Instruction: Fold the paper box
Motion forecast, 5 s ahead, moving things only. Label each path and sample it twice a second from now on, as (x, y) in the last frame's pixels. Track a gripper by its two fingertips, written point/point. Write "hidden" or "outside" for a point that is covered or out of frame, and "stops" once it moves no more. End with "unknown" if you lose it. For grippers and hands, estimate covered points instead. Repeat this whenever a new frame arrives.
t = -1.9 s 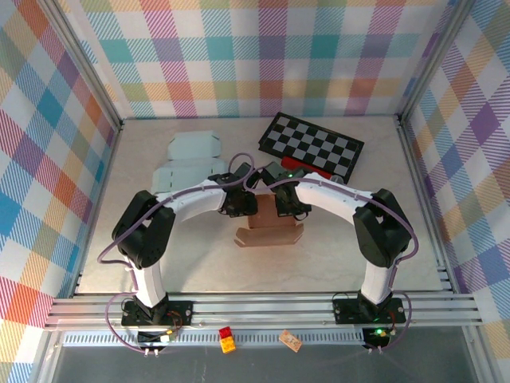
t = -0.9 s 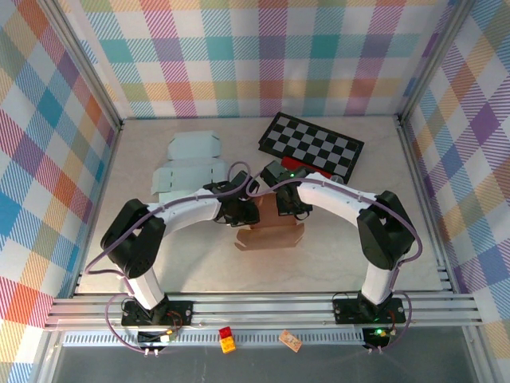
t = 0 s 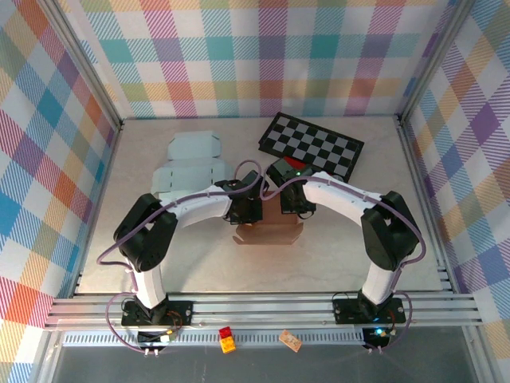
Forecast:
orange paper box: (269, 219) (269, 219) (268, 224) (267, 221) (265, 212) (267, 212) (269, 212) (271, 213) (273, 214) (276, 212) (278, 209)
robot's left gripper: (252, 219)/(252, 219) (243, 218)/(252, 217) (244, 222)/(255, 221) (241, 207)/(253, 206) (203, 198)/(211, 194) (226, 224)/(232, 220) (240, 212)/(246, 208) (242, 207)/(248, 202) (242, 207)/(248, 202) (236, 204)/(244, 199) (215, 209)/(225, 204)
robot's right gripper: (297, 208)/(298, 208) (296, 208)/(297, 208) (294, 209)/(295, 209) (294, 212)/(295, 212) (292, 226)/(293, 227) (283, 233)/(284, 234) (277, 227)/(284, 243) (262, 194)/(279, 202) (249, 199)/(261, 200) (257, 194)/(257, 194) (281, 182)/(281, 183)

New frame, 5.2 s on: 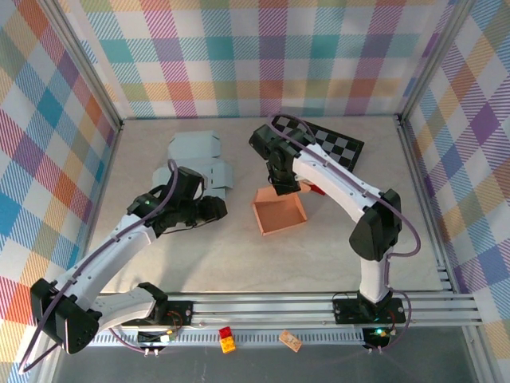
robot's left gripper: (214, 215)/(223, 211) (216, 218)/(226, 216) (225, 216)/(238, 216) (236, 203)/(248, 207) (243, 202)/(254, 207) (248, 200)/(256, 203) (250, 199)/(255, 201) (253, 198)/(255, 199) (252, 195)/(256, 197) (251, 197)/(253, 198) (249, 192)/(249, 192)
robot's right gripper: (283, 185)/(283, 185) (281, 186)/(284, 197) (289, 166)/(302, 185) (301, 191)/(320, 183) (305, 204)/(318, 192) (303, 193)/(310, 185) (303, 189)/(308, 184) (304, 185)/(306, 183) (304, 185)/(304, 185) (304, 185)/(304, 185) (299, 186)/(300, 186)

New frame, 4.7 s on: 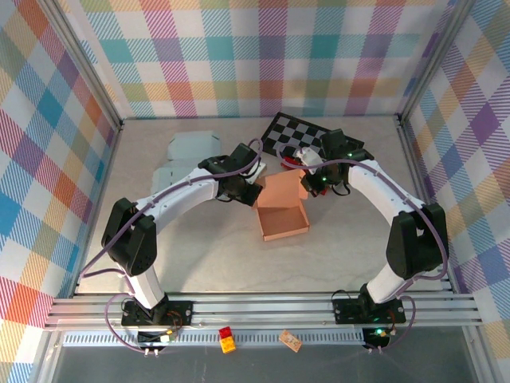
orange paper box: (281, 205) (271, 202) (272, 193) (269, 188) (268, 188) (269, 192) (271, 195) (272, 198) (272, 202) (272, 206) (269, 217)
robot's left gripper: (252, 197)/(252, 197) (247, 188)/(247, 188) (248, 183)/(248, 183) (247, 181)/(247, 181) (246, 185)/(246, 185) (249, 190)/(249, 190) (248, 190)/(248, 190) (248, 192)/(248, 192) (247, 193)/(247, 193) (248, 197)/(248, 197) (242, 212)/(249, 213)
robot's right gripper: (303, 185)/(304, 185) (296, 187)/(296, 186) (292, 177)/(293, 177) (288, 176)/(289, 176) (287, 181)/(288, 181) (277, 189)/(293, 193) (273, 196)/(294, 210) (303, 160)/(318, 184) (301, 169)/(312, 193) (287, 187)/(300, 210) (282, 202)/(295, 225)

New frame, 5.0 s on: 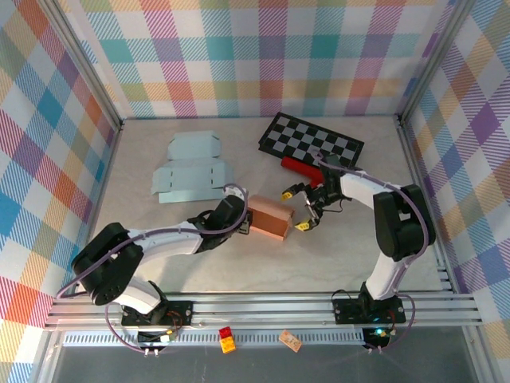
robot's left gripper: (242, 213)/(249, 214) (237, 223)/(248, 224) (213, 173)/(232, 166) (233, 194)/(249, 189) (239, 203)/(253, 198) (237, 207)/(251, 202) (238, 212)/(250, 208) (240, 214)/(249, 210) (242, 215)/(251, 212) (248, 217)/(251, 215) (248, 216)/(249, 215)
robot's right gripper: (282, 203)/(295, 225) (278, 207)/(292, 227) (280, 208)/(296, 227) (281, 207)/(297, 225) (281, 206)/(297, 224) (282, 210)/(296, 225) (286, 221)/(297, 230) (286, 218)/(297, 226) (282, 218)/(297, 226) stops

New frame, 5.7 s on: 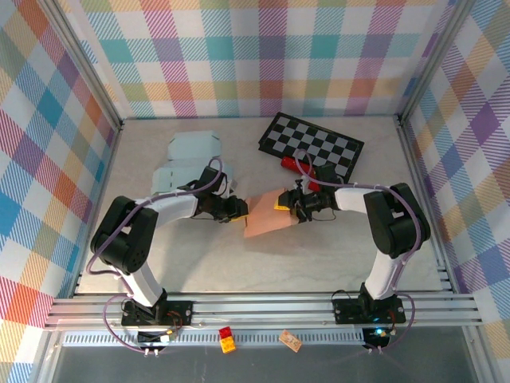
orange paper box: (269, 213) (269, 216) (269, 219) (272, 221) (275, 223) (277, 224) (276, 221) (276, 221) (276, 220) (275, 221) (273, 223)
robot's left gripper: (242, 216)/(247, 214) (242, 205)/(251, 210) (248, 209)/(255, 230) (254, 212)/(259, 233) (256, 216)/(260, 235) (261, 216)/(264, 231) (263, 213)/(267, 227) (262, 214)/(267, 228) (262, 214)/(267, 228) (262, 215)/(266, 227) (256, 217)/(260, 228)
robot's right gripper: (274, 208)/(281, 216) (275, 207)/(280, 216) (277, 209)/(282, 220) (278, 214)/(282, 226) (279, 220)/(282, 232) (287, 217)/(293, 236) (312, 200)/(319, 216) (289, 212)/(299, 228) (288, 214)/(296, 228) (289, 202)/(300, 212) (301, 207)/(312, 203)

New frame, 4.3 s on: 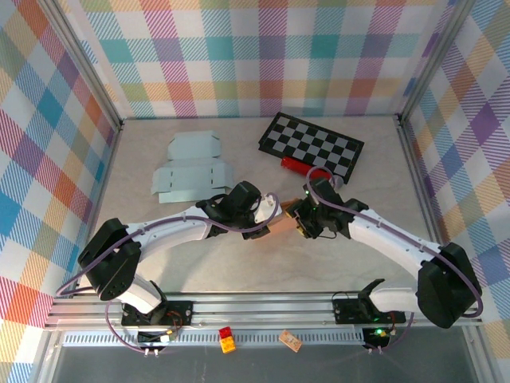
orange paper box: (276, 220) (274, 223) (270, 224) (269, 224) stops
robot's left gripper: (262, 214)/(267, 228) (259, 217)/(263, 228) (254, 218)/(257, 230) (254, 219)/(257, 231) (253, 219)/(256, 232) (254, 218)/(257, 231) (254, 218)/(257, 230) (254, 217)/(258, 229) (253, 216)/(258, 228) (251, 208)/(259, 223) (237, 200)/(248, 209)
robot's right gripper: (289, 214)/(297, 226) (300, 196)/(313, 195) (298, 211)/(308, 206) (295, 212)/(302, 207) (293, 212)/(298, 209) (293, 211)/(294, 210) stops

